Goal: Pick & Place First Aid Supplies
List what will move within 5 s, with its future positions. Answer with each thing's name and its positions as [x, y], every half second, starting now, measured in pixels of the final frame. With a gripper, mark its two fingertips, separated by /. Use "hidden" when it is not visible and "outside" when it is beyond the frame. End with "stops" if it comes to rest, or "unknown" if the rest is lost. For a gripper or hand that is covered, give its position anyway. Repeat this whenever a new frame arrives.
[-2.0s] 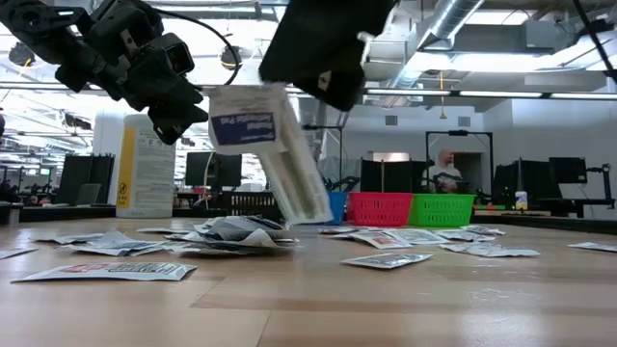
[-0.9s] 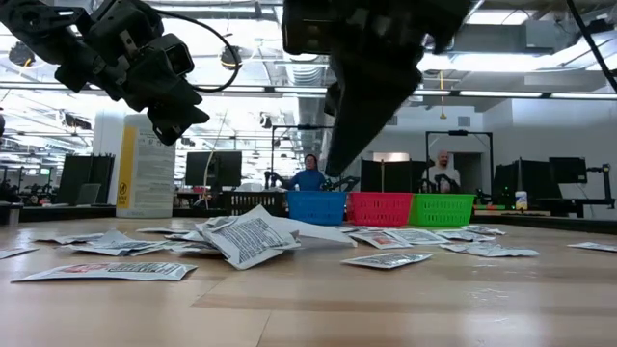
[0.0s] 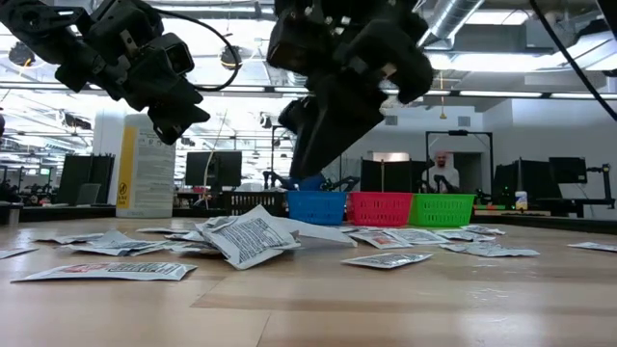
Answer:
long white first aid packet: [310, 232] [312, 232] [319, 234] [326, 242] [326, 242] [319, 243] [316, 242] [313, 242] [310, 242] [323, 241] [339, 229]
robot's left gripper: [207, 118]/[200, 102] [208, 116]/[201, 101] [210, 116]/[204, 100] [210, 115]/[204, 99] [210, 115]/[204, 99] [210, 116]/[204, 99] [210, 116]/[204, 99] [206, 112]/[199, 95] [198, 125]/[191, 108] stops
robot's right gripper: [305, 177]/[295, 181] [315, 225]/[304, 227] [332, 226]/[318, 230] [334, 229]/[330, 230] [340, 235]/[336, 237] [346, 246]/[332, 243] [327, 225]/[316, 218] [321, 234]/[308, 228] [332, 282]/[319, 272] [330, 248]/[324, 246] [359, 238]/[356, 238]

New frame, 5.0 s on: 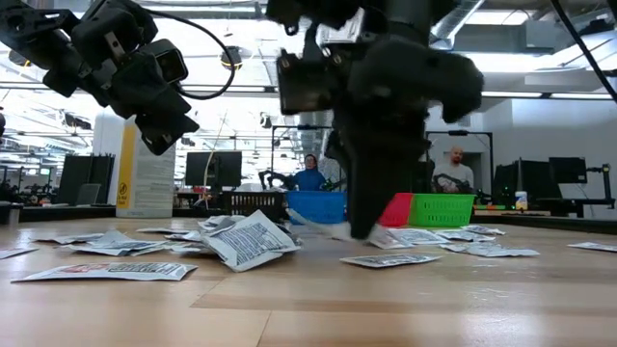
long white first aid packet: [339, 229] [278, 164] [245, 117] [247, 122] [242, 120] [238, 116] [235, 113] [230, 108] stops
robot's left gripper: [196, 128]/[188, 111] [197, 126]/[193, 105] [206, 117]/[209, 94] [216, 107]/[220, 84] [218, 109]/[222, 87] [218, 109]/[222, 87] [217, 107]/[221, 85] [220, 109]/[223, 90] [220, 99]/[220, 98] stops
robot's right gripper: [359, 238]/[356, 238] [285, 168]/[286, 169] [249, 124]/[253, 126] [253, 130]/[256, 131] [243, 125]/[247, 127] [236, 120]/[240, 121] [238, 120]/[242, 120] [232, 114]/[236, 115] [231, 113]/[235, 113] [237, 121]/[249, 122] [271, 145]/[287, 144]

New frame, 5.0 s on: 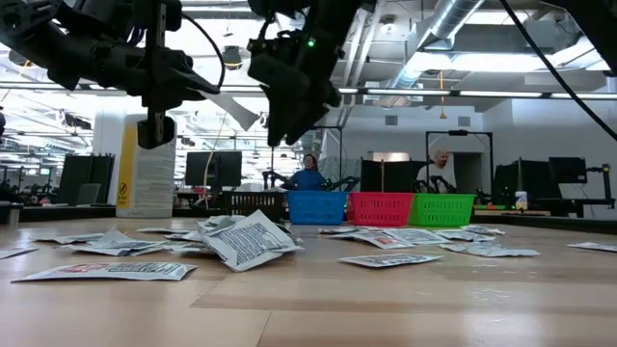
long white first aid packet: [230, 107] [233, 109] [242, 117] [250, 134] [259, 151] [262, 168] [260, 177] [261, 183] [263, 188] stops
robot's left gripper: [217, 96]/[218, 95] [221, 100]/[221, 99] [230, 96]/[230, 95] [249, 81]/[249, 81] [261, 139]/[261, 140] [264, 168]/[265, 168] [263, 172]/[264, 173] [260, 187]/[265, 189] [268, 172]/[274, 173] [272, 117]/[277, 110] [249, 135]/[248, 127]
robot's right gripper: [271, 145]/[287, 144] [264, 117]/[278, 120] [301, 49]/[311, 59] [369, 84]/[377, 96] [398, 129]/[403, 136] [395, 123]/[400, 131] [386, 113]/[392, 123] [380, 105]/[387, 116] [369, 85]/[376, 100] [360, 58]/[366, 79] [357, 50]/[361, 75]

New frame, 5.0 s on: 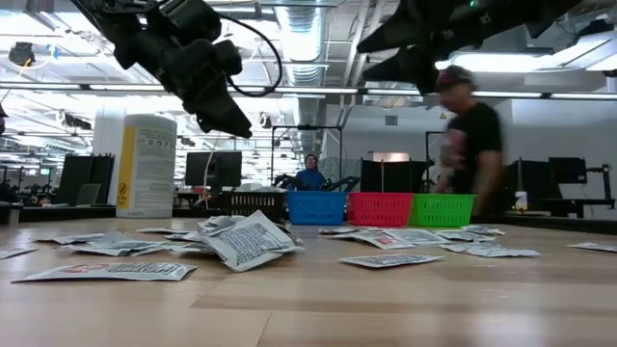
white first aid packet: [463, 235] [463, 235] [463, 235] [463, 235] [463, 235] [460, 229] [439, 206] [418, 182] [406, 168] hidden hidden
robot's left gripper: [249, 135]/[248, 127] [233, 136]/[228, 125] [224, 144]/[217, 132] [232, 145]/[227, 133] [236, 145]/[232, 134] [237, 145]/[233, 134] [237, 144]/[233, 134] [235, 148]/[231, 138] [243, 140]/[238, 130] [276, 85]/[270, 79] [285, 6]/outside
robot's right gripper: [357, 50]/[361, 75] [406, 173]/[414, 176] [438, 209]/[439, 204] [456, 253]/[453, 242] [451, 249]/[450, 243] [436, 244]/[438, 241] [432, 241]/[432, 241] [414, 208]/[414, 208] [360, 104]/[361, 104] outside outside

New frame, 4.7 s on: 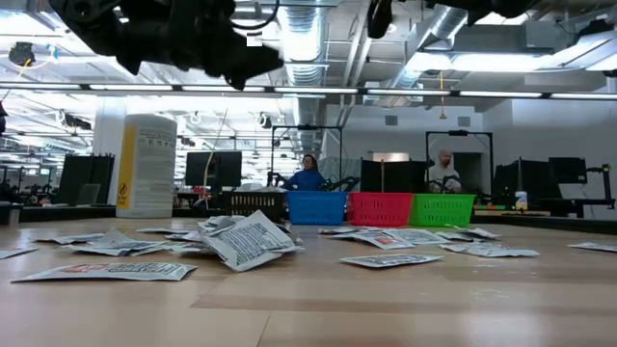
robot's left gripper: [282, 63]/[277, 55] outside outside outside outside outside outside outside outside stops

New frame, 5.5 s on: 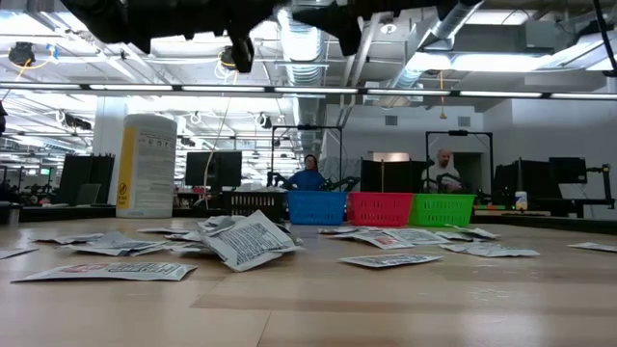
white first aid packet: [284, 10] [271, 92] [261, 136] [262, 167] [262, 181] [261, 189] stops
robot's left gripper: [290, 0]/outside [272, 107]/[272, 106] [255, 170]/[255, 169] [260, 172]/[261, 172] [254, 175]/[260, 169] [272, 154]/[276, 144] [274, 44]/[266, 33] [210, 28]/[199, 10] outside outside [166, 46]/[156, 19]
robot's right gripper: outside/[293, 14] [307, 40]/[311, 67] [307, 46]/[313, 71] [306, 43]/[312, 69] [306, 34]/[311, 63] [311, 42]/[316, 70] [332, 79]/[336, 98] [307, 39]/[315, 62] [298, 27]/[314, 58] [218, 57]/[237, 86] [226, 136]/[238, 149]

